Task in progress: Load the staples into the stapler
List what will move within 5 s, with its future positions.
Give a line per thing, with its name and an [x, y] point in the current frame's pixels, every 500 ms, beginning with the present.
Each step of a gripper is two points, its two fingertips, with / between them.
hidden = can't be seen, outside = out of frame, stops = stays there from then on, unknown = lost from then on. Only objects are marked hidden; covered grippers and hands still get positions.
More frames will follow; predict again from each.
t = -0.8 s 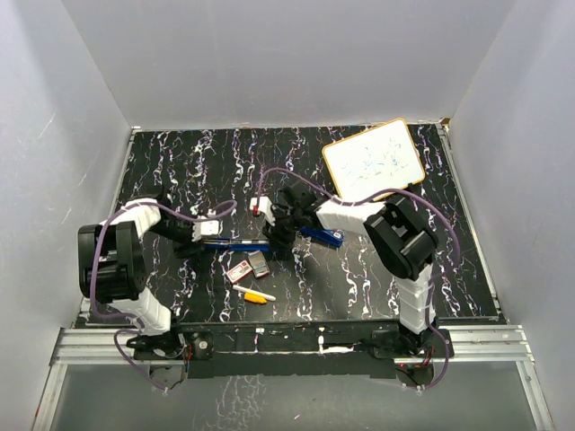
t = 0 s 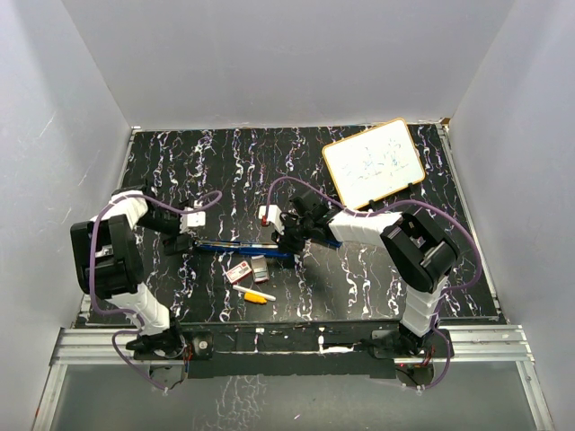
blue stapler: [246, 249] [246, 249] [246, 249] [249, 247] [253, 244] [256, 244] [258, 243] [262, 241] [268, 240] stops
robot's left gripper: [191, 226]/[190, 252] [197, 237]/[195, 257] [202, 242]/[201, 249] [201, 236]/[200, 244] [205, 230]/[204, 237] [208, 229]/[208, 237] [214, 224]/[213, 232] [227, 221]/[227, 230] [259, 221]/[259, 230] [265, 218]/[266, 227] [276, 221]/[276, 230]

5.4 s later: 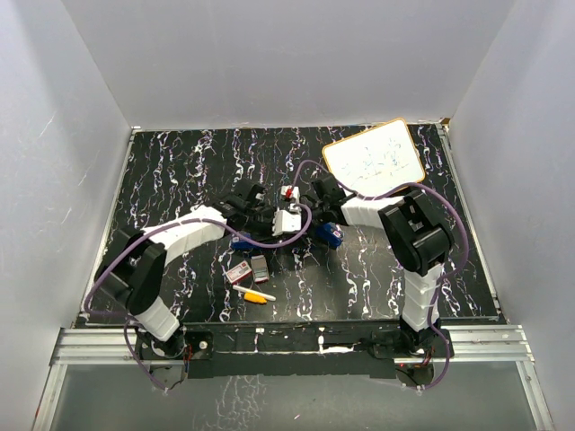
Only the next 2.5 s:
robot's left gripper: [277, 232]/[277, 241] [277, 231]/[277, 240] [281, 228]/[280, 236] [272, 199]/[278, 229] [189, 154]/[223, 166] [148, 159]/[189, 165]
robot's right gripper: [283, 247]/[285, 237] [295, 242]/[297, 232] [307, 230]/[311, 218] [341, 200]/[365, 181] [369, 175]/[402, 164] [387, 163]/[426, 153]

